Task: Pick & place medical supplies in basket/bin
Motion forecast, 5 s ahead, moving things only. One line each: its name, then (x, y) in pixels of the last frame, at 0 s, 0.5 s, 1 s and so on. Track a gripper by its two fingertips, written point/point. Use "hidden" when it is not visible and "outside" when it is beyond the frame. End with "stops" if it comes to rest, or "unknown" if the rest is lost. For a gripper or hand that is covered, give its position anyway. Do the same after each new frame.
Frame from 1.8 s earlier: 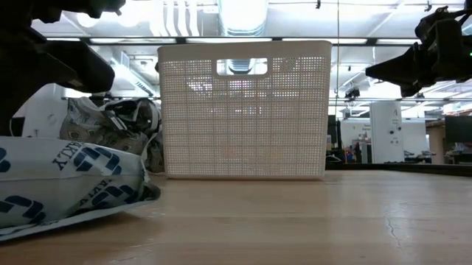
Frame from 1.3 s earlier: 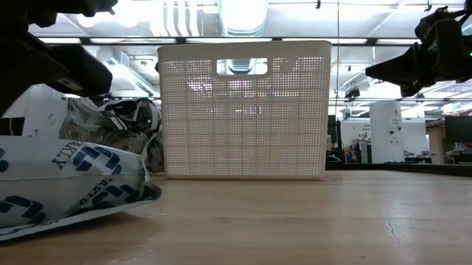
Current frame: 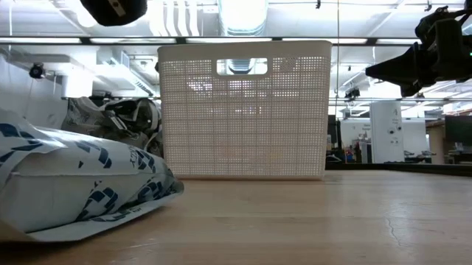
white gauze packet with blue print: (75, 178) (75, 178) (75, 178) (76, 180) (77, 185) (75, 181) (72, 177) (69, 149) (70, 99) (96, 41) (148, 10)
robot's left gripper: outside (81, 37)/outside (11, 54)/outside (1, 123)/outside outside outside outside outside (8, 32)/(8, 32) outside outside

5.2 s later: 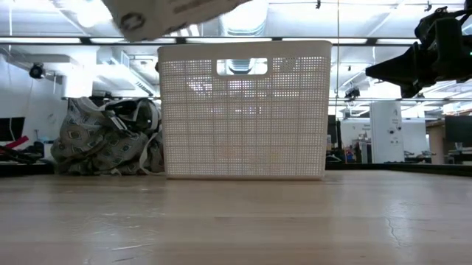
white gauze packet with blue print: (173, 0) (212, 1) (235, 20) (228, 79) (225, 114) (227, 136) (230, 154) (232, 161) stops
robot's left gripper: outside outside (230, 5)/(230, 5) (232, 50)/(232, 50) (219, 91)/(219, 91) (219, 91)/(218, 91) (231, 62)/(228, 54) outside outside (117, 13)/(117, 13) (120, 32)/(120, 32)
robot's right gripper: (365, 73)/(365, 73) (365, 73)/(365, 73) (365, 73)/(365, 73) (365, 73)/(365, 73) (365, 73)/(365, 73) (365, 74)/(365, 74) (365, 74)/(365, 74) (364, 74)/(364, 74) (365, 56)/(365, 56) (365, 55)/(365, 55) (368, 48)/(368, 48)

